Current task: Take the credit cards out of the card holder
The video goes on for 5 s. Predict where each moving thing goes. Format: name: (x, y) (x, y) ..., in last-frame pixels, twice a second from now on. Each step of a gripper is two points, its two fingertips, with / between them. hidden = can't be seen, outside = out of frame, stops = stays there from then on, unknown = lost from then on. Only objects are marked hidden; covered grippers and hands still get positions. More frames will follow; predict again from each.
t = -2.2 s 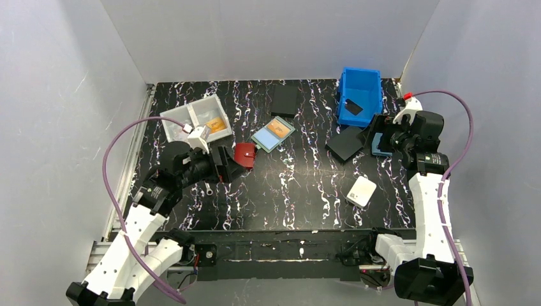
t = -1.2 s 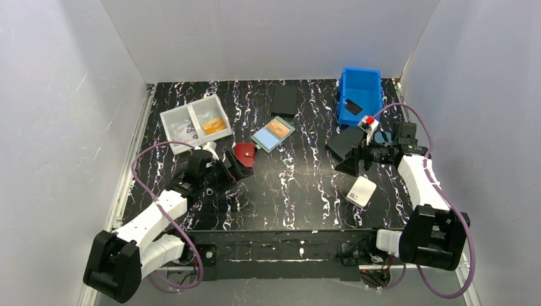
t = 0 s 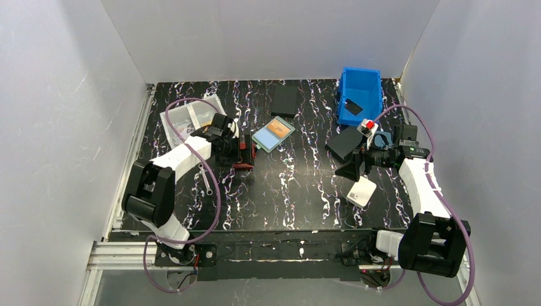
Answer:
red card holder: (245, 156) (245, 156) (245, 156) (267, 183) (286, 204) (290, 204) (293, 207) (294, 209) (293, 206) (297, 200) (301, 198)
robot's left gripper: (232, 166)/(253, 164) (233, 165)/(251, 163) (233, 165)/(246, 163) (241, 173)/(242, 172) (264, 205)/(266, 205) (285, 216)/(286, 216) (289, 216)/(291, 215) (289, 217)/(291, 216) (289, 218)/(290, 217) (285, 215)/(286, 214) (280, 211)/(291, 207)
robot's right gripper: (335, 171)/(344, 158) (335, 171)/(344, 158) (335, 171)/(343, 158) (334, 173)/(342, 159) (315, 203)/(313, 180) (302, 216)/(295, 193) (298, 212)/(293, 193) (297, 208)/(294, 199) (296, 203)/(296, 203) (307, 199)/(307, 199) (314, 196)/(313, 194)

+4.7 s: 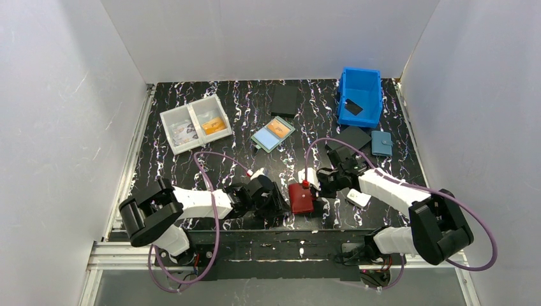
red card holder: (300, 198) (302, 198) (302, 198) (302, 198) (302, 198) (302, 198) (302, 198) hidden (281, 194) (261, 185) (261, 185)
robot's left gripper: (282, 212)/(289, 209) (268, 209)/(286, 208) (264, 209)/(280, 210) (279, 204)/(301, 211) (293, 202)/(317, 208) (296, 201)/(318, 207) (296, 202)/(312, 206) (291, 203)/(293, 203) (270, 195)/(270, 195) (258, 188)/(258, 187) (257, 192)/(258, 191)
robot's right gripper: (312, 196)/(312, 195) (316, 195)/(316, 187) (322, 196)/(323, 179) (328, 185)/(331, 168) (334, 181)/(340, 167) (334, 179)/(341, 165) (335, 178)/(342, 164) (335, 178)/(343, 165) (332, 182)/(337, 169) (306, 194)/(306, 177) (274, 188)/(278, 170)

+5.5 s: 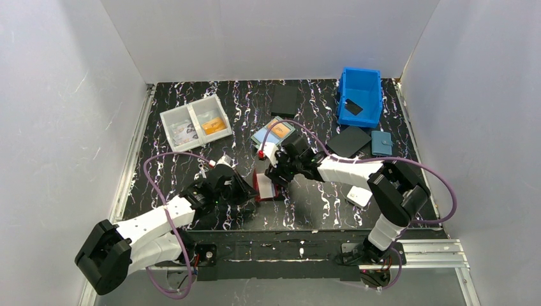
red card holder: (265, 186) (265, 184) (266, 185) (279, 186) (283, 186) (276, 186) (272, 186) (272, 188) stops
robot's left gripper: (257, 193)/(258, 193) (249, 194)/(249, 194) (243, 197)/(245, 196) (238, 198)/(250, 193) (276, 198)/(288, 202) (280, 190)/(296, 199) (264, 188)/(283, 192) (267, 189)/(271, 188) (269, 194)/(269, 193) stops
robot's right gripper: (273, 182)/(277, 169) (285, 169)/(285, 169) (294, 171)/(294, 171) (296, 181)/(298, 177) (294, 181)/(298, 175) (293, 181)/(298, 176) (294, 179)/(299, 175) (293, 180)/(298, 175) (288, 175)/(294, 164) (290, 186)/(290, 186) (288, 187)/(288, 187)

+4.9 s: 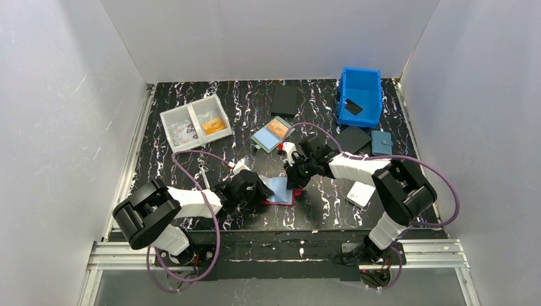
red card holder: (274, 191) (275, 193) (276, 196) (277, 199) (279, 203) (279, 203) (276, 203) (270, 201) stops
robot's left gripper: (271, 195)/(274, 193) (274, 197)/(281, 194) (275, 201)/(286, 198) (277, 205)/(284, 203) (276, 207)/(277, 207) (275, 206)/(277, 205) (266, 203)/(270, 200) (249, 200)/(256, 196) (233, 202)/(242, 200) (257, 205)/(260, 205) (263, 205)/(266, 205)
robot's right gripper: (287, 188)/(287, 188) (283, 189)/(283, 188) (276, 195)/(277, 195) (269, 196)/(271, 195) (276, 195)/(278, 192) (280, 199)/(281, 196) (278, 198)/(279, 197) (277, 196)/(278, 194) (277, 196)/(277, 194) (278, 201)/(278, 198) (279, 205)/(280, 203)

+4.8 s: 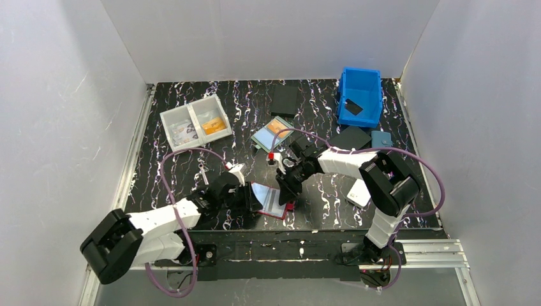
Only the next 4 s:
robot's left gripper: (258, 207)/(262, 206) (263, 204)/(267, 204) (264, 204)/(269, 204) (261, 203)/(267, 203) (268, 198)/(279, 199) (263, 200)/(278, 202) (266, 202)/(281, 205) (272, 202)/(277, 203) (272, 202)/(273, 202)
robot's right gripper: (279, 204)/(279, 200) (278, 203)/(279, 202) (270, 201)/(271, 199) (273, 201)/(274, 199) (287, 185)/(288, 181) (288, 185)/(289, 181) (289, 185)/(290, 181) (290, 185)/(291, 182) (291, 189)/(292, 184)

